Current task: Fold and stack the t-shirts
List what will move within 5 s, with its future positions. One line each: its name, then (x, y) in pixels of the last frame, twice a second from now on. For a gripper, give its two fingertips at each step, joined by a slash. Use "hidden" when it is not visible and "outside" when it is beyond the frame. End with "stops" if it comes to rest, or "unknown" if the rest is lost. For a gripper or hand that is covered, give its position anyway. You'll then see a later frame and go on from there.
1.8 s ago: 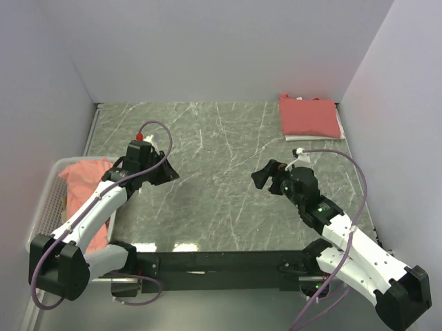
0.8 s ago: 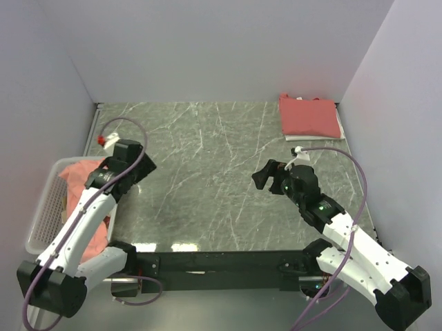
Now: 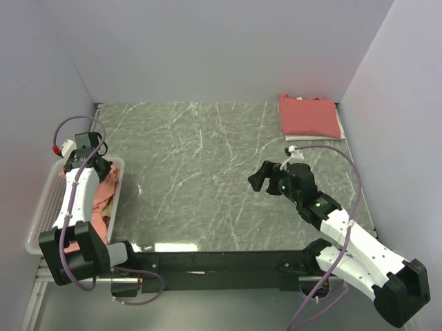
salmon pink t-shirt: (88, 203) (89, 193) (93, 166) (151, 172) (185, 184) (191, 188) (191, 188) (193, 187) (214, 183) (220, 181) (220, 181)
robot's left gripper: (104, 173)/(104, 173) (88, 137)/(88, 137) (110, 92)/(110, 92) (200, 113)/(200, 113) (243, 157)/(249, 156) (173, 163)/(184, 154) (152, 183)/(161, 173) (153, 181)/(163, 171) (159, 187)/(167, 178) (147, 197)/(154, 186) (145, 204)/(151, 193)
robot's right gripper: (249, 178)/(268, 180) (246, 173)/(265, 174) (245, 165)/(264, 165) (249, 161)/(269, 162) (257, 168)/(277, 172) (250, 181)/(267, 185) (238, 192)/(254, 196) (255, 184)/(255, 184) (292, 146)/(292, 146) (285, 135)/(299, 143) (281, 186)/(290, 191)

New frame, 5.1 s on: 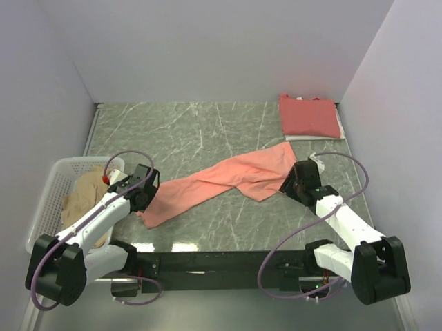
salmon pink t-shirt: (220, 181) (220, 181) (220, 181) (220, 181) (220, 181) (220, 184) (221, 185) (222, 185) (222, 186) (222, 186) (208, 170)
robot's left gripper: (144, 203)/(151, 193) (143, 202)/(150, 192) (146, 192)/(152, 181) (145, 184)/(152, 174) (143, 184)/(149, 174) (145, 193)/(151, 184) (155, 203)/(162, 194) (152, 205)/(157, 197) (155, 207)/(159, 202) (157, 198)/(157, 198) (146, 158)/(146, 158)
robot's right gripper: (281, 187)/(291, 193) (277, 185)/(288, 191) (276, 185)/(287, 191) (279, 193)/(289, 201) (285, 182)/(285, 182) (307, 169)/(307, 169) (304, 171)/(304, 171) (302, 173)/(302, 173) (299, 176)/(299, 176) (299, 176)/(299, 176) (302, 149)/(302, 149)

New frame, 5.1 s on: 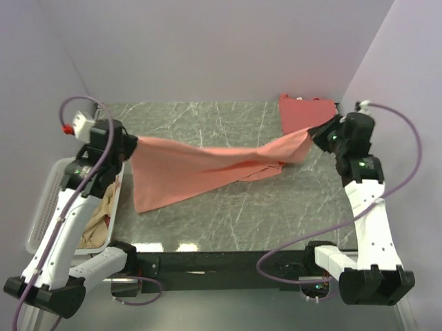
salmon pink t-shirt: (204, 166) (221, 147) (233, 165) (229, 152) (224, 140) (219, 133) (213, 150) stops
robot's left gripper: (133, 137)/(133, 137) (95, 119)/(95, 119) (101, 98)/(101, 98) (135, 64)/(135, 64) (118, 50)/(118, 50) (141, 159)/(141, 159) (137, 179)/(137, 179) (132, 178)/(132, 178) (127, 182)/(129, 176) (133, 185)/(137, 177) (138, 183)/(141, 177)
robot's right gripper: (310, 130)/(310, 130) (351, 106)/(351, 106) (344, 78)/(344, 78) (306, 49)/(306, 49) (320, 42)/(320, 42) (289, 163)/(289, 163) (286, 189)/(286, 189) (280, 195)/(280, 195) (281, 192)/(287, 200) (278, 150)/(287, 156) (278, 157)/(286, 160)

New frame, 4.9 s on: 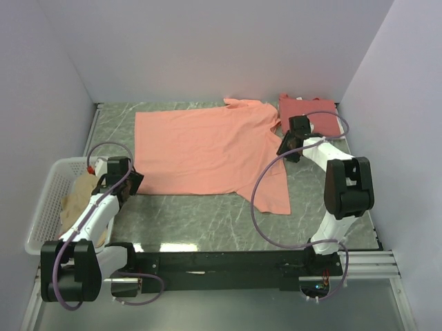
robot's left gripper: (138, 183)/(141, 177) (139, 182)/(142, 176) (140, 182)/(143, 176) (140, 181)/(143, 175) (139, 181)/(143, 175) (135, 184)/(138, 178) (136, 183)/(138, 177) (140, 186)/(143, 181) (140, 190)/(143, 184) (140, 192)/(140, 191) (139, 196)/(139, 196)
robot's right gripper: (279, 155)/(286, 159) (280, 162)/(286, 165) (283, 166)/(289, 169) (285, 169)/(291, 173) (286, 177)/(288, 179) (292, 178)/(292, 178) (292, 179)/(293, 180) (290, 179)/(292, 181) stops

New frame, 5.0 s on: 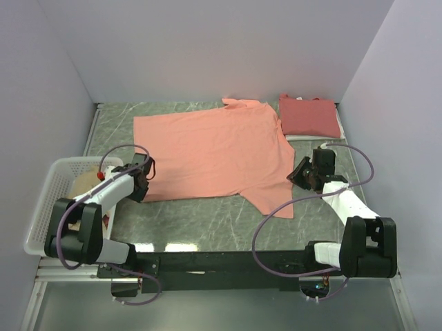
robot's left gripper: (139, 197)/(139, 197) (139, 203)/(139, 203) (137, 208)/(139, 203) (137, 209)/(139, 204) (138, 208)/(140, 201) (140, 214)/(144, 207) (139, 213)/(142, 206) (139, 208)/(139, 208) (140, 205)/(140, 205) stops
robot's right gripper: (288, 177)/(291, 179) (286, 177)/(292, 181) (285, 178)/(293, 184) (286, 179)/(294, 185) (285, 181)/(294, 189) (285, 181)/(294, 188) (285, 181)/(294, 188) (285, 182)/(294, 189) (285, 182)/(295, 190) (288, 191)/(298, 200) (283, 208)/(291, 219)

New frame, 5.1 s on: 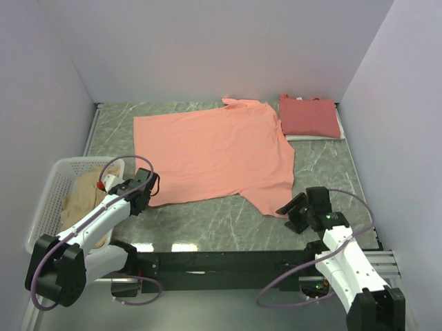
robot's left gripper: (140, 201)/(140, 201) (141, 199)/(141, 199) (141, 199)/(141, 199) (141, 197)/(141, 197) (141, 197)/(141, 197) (140, 198)/(140, 198) (136, 203)/(136, 203) (134, 206)/(134, 206) (140, 185)/(140, 185) (138, 175)/(138, 175) (137, 173)/(137, 173)
robot's right gripper: (277, 212)/(285, 223) (269, 209)/(274, 221) (285, 198)/(293, 210) (287, 201)/(298, 211) (286, 205)/(291, 209) (288, 200)/(288, 200) (291, 204)/(291, 204) (296, 205)/(296, 205) (284, 180)/(284, 180) (274, 155)/(274, 155) (281, 150)/(281, 150)

